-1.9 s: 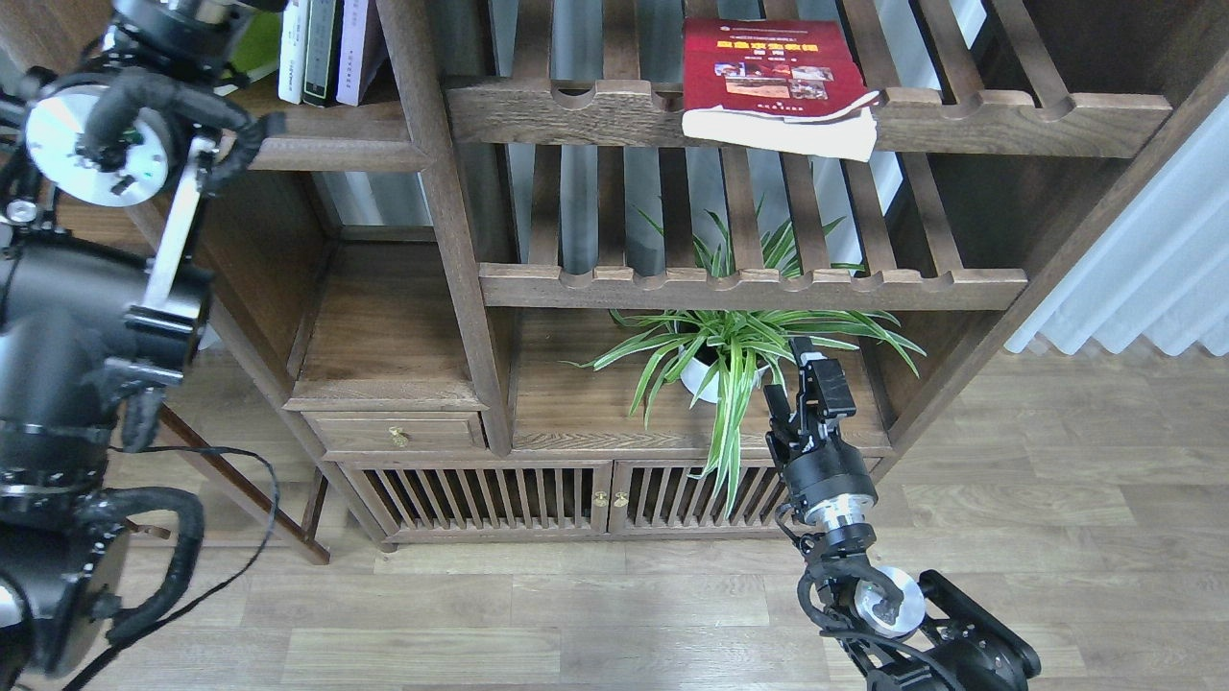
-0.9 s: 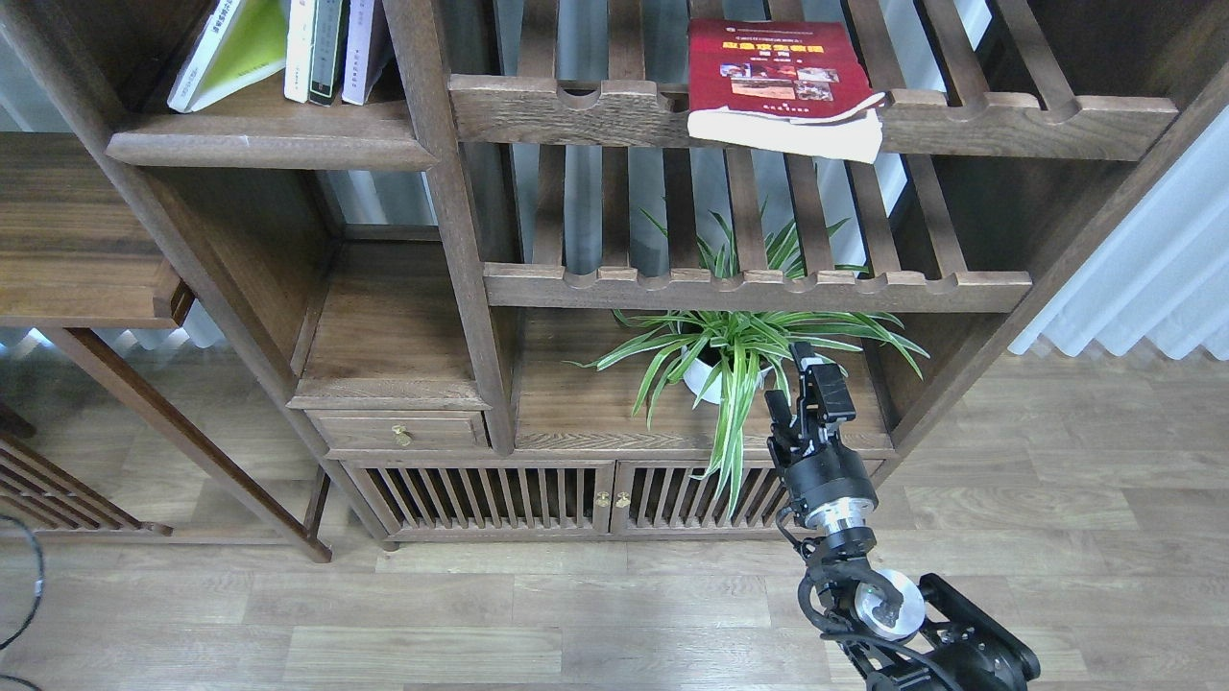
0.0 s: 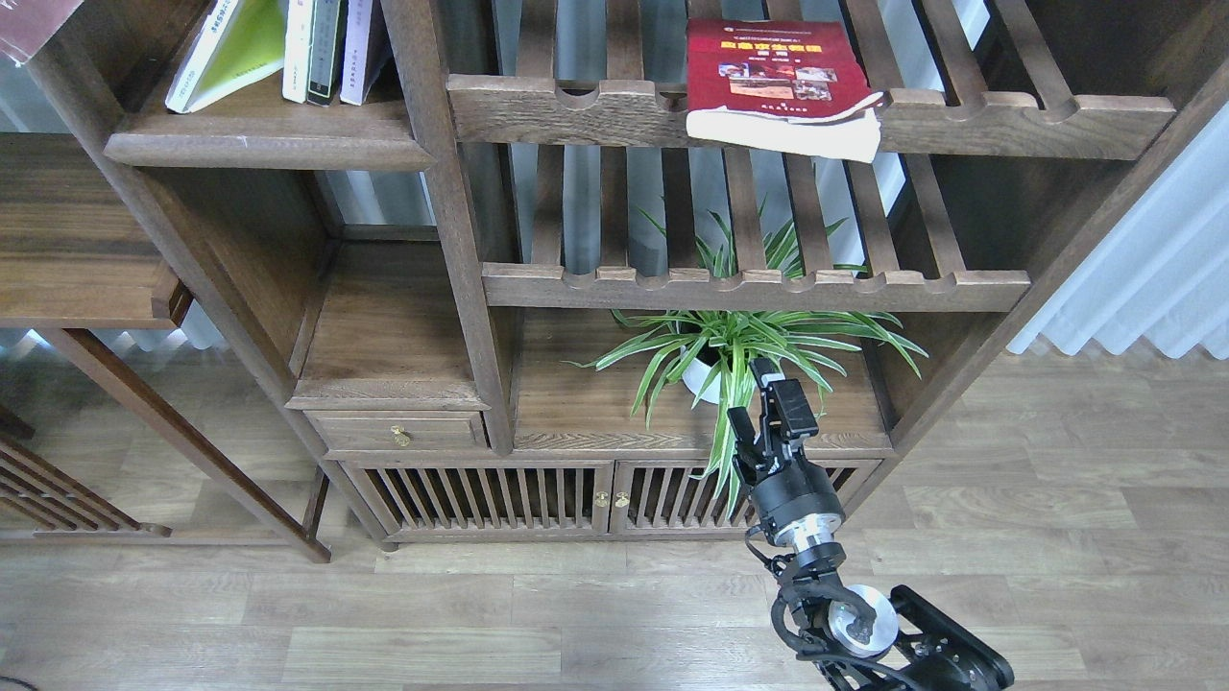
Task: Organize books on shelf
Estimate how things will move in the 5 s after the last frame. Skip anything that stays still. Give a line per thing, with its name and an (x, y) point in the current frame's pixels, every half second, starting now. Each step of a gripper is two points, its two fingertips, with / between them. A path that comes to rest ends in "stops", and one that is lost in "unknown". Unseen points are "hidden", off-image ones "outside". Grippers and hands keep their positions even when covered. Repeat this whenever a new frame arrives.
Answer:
dark maroon book: (27, 19) (69, 23) (121, 16) (171, 15) hidden hidden (156, 40) (159, 45) (173, 51) stops
robot's right gripper: (778, 386)/(709, 395) (760, 396)/(690, 408) (746, 397)/(677, 412) (737, 403)/(668, 420) (737, 404)/(668, 420) (737, 402)/(667, 419) (734, 396)/(664, 413) (731, 393)/(661, 410) (720, 375)/(648, 392) (709, 354)/(634, 370) (703, 315)/(625, 331)

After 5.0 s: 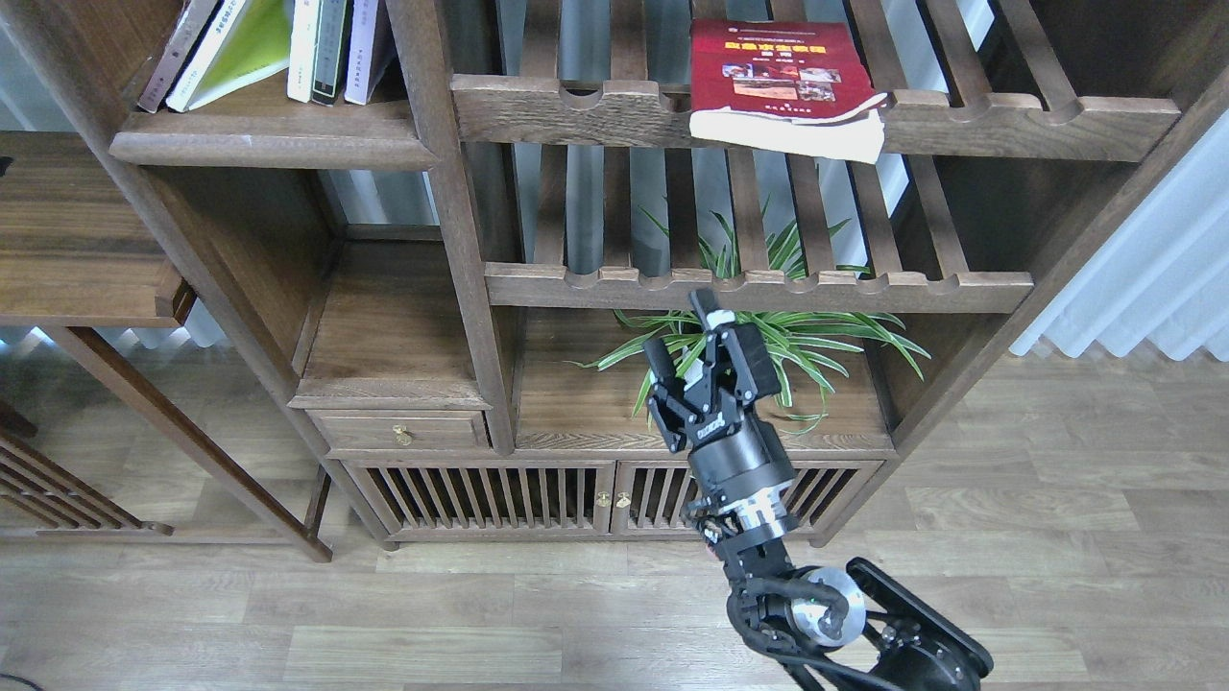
red paperback book: (780, 84) (780, 84) (780, 84) (780, 84) (776, 91) (739, 160) (667, 256) (606, 324) (580, 356) (575, 354) (569, 349)
robot's left gripper: outside outside (391, 47)/(497, 130) (445, 102)/(541, 183) (449, 146)/(538, 224) (428, 191)/(517, 255) (514, 224)/(593, 277) (502, 254)/(567, 314) (544, 291)/(590, 348) (579, 335)/(584, 342) (567, 334)/(572, 341)
robot's right gripper: (707, 306)/(628, 321) (783, 221)/(698, 235) (845, 139)/(754, 148) (835, 111)/(744, 120) (791, 88)/(713, 101) (774, 69)/(771, 69) (661, 282)/(659, 284) (598, 382)/(595, 385) (562, 416)/(560, 419) (562, 411)/(559, 415) (595, 375)/(546, 422)

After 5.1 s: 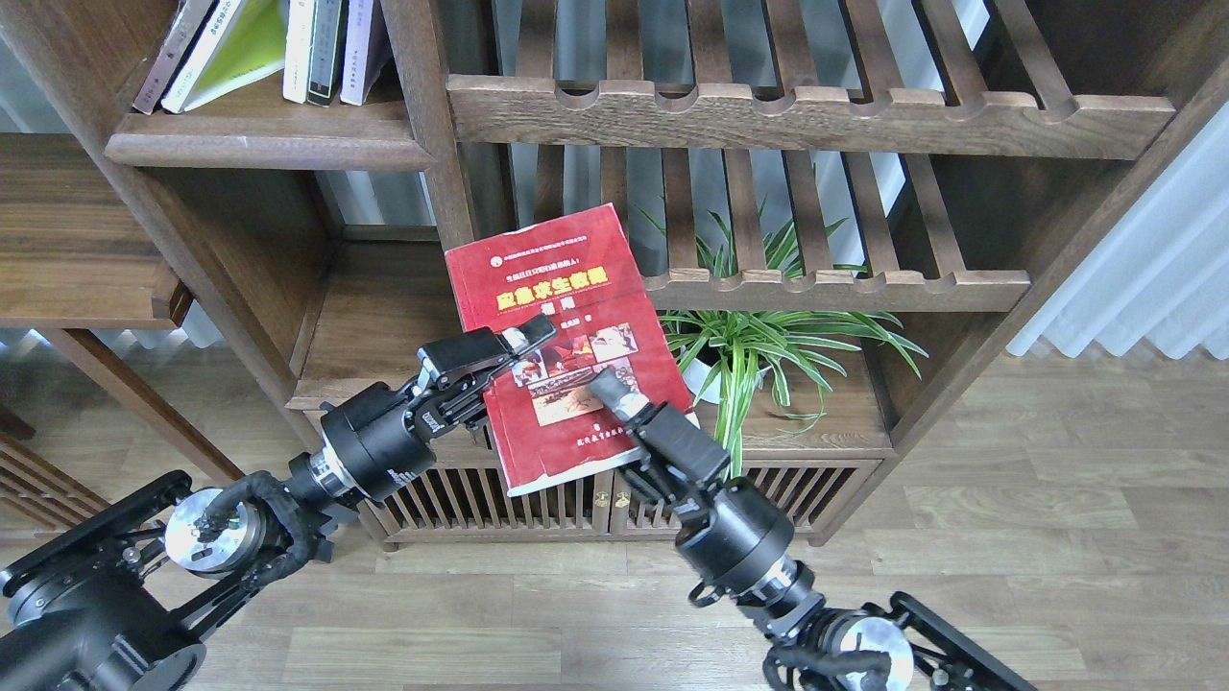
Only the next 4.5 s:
red paperback book: (568, 347) (568, 245) (486, 23) (75, 12) (119, 19) hidden (157, 50) stops
robot's left gripper: (567, 334)/(571, 341) (566, 300)/(567, 301) (564, 7)/(564, 7) outside outside outside outside outside outside outside/(509, 29)
robot's right gripper: (601, 370)/(546, 422) (760, 317)/(689, 346) (755, 322)/(686, 352) (698, 321)/(631, 360) (635, 323)/(566, 371) (643, 330)/(575, 377) (648, 333)/(580, 379) (648, 296)/(578, 343) (644, 277)/(573, 326) (637, 257)/(564, 308)

